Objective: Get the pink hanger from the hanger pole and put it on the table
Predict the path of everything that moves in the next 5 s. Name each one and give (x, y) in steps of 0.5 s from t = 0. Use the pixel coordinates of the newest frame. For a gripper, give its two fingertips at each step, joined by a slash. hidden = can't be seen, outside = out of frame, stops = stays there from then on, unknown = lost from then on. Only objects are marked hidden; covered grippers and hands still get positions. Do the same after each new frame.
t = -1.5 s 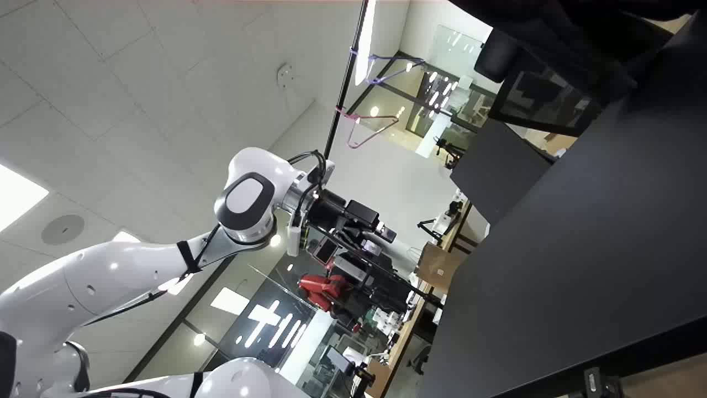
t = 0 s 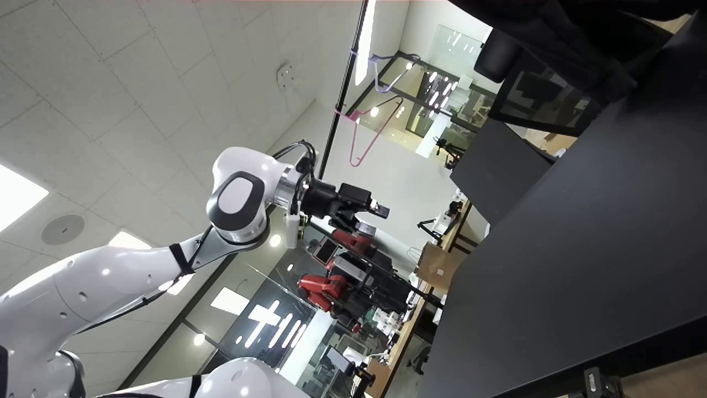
gripper: (387, 212)/(375, 230) (338, 163)/(329, 183) (331, 154)/(322, 174) (331, 147)/(323, 167) (338, 120)/(331, 142) (334, 110)/(328, 129) (340, 121)/(333, 139) (340, 121)/(333, 138) (343, 118)/(338, 138) (347, 113)/(343, 133) (349, 109)/(346, 129)

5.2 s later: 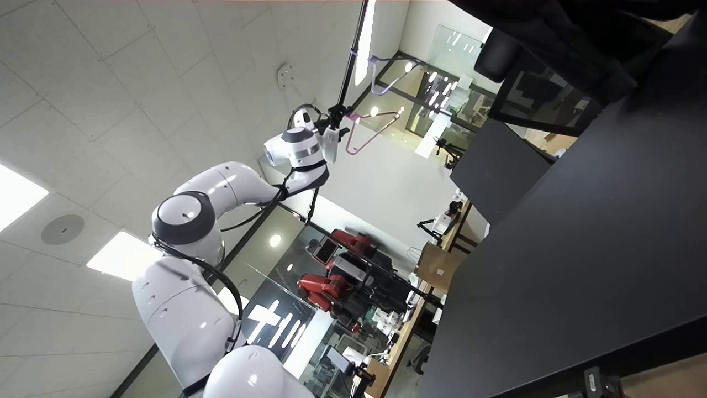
pink hanger: (368, 128) (369, 128) (369, 128) (364, 129) (358, 129) (350, 132) (359, 140) (382, 149) (416, 163) (418, 163) (434, 165)
gripper: (351, 109)/(348, 128) (357, 113)/(355, 124) (353, 114)/(353, 116) (349, 112)/(349, 113) (343, 113)/(343, 114) (336, 116)/(336, 118) (332, 121)/(331, 122) (373, 129)/(373, 130) (410, 145)/(409, 146) (409, 144)/(408, 145) (422, 134)/(422, 136)

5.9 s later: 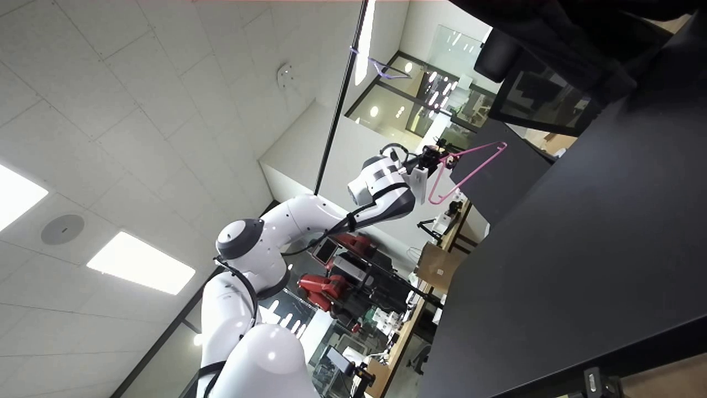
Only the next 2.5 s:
pink hanger: (464, 169) (467, 168) (488, 189) (499, 198) (509, 204) (518, 210)
gripper: (445, 154)/(445, 156) (448, 154)/(448, 155) (468, 175)/(468, 176) (489, 190)/(489, 191) (490, 191)/(490, 194) (491, 191)/(489, 203)

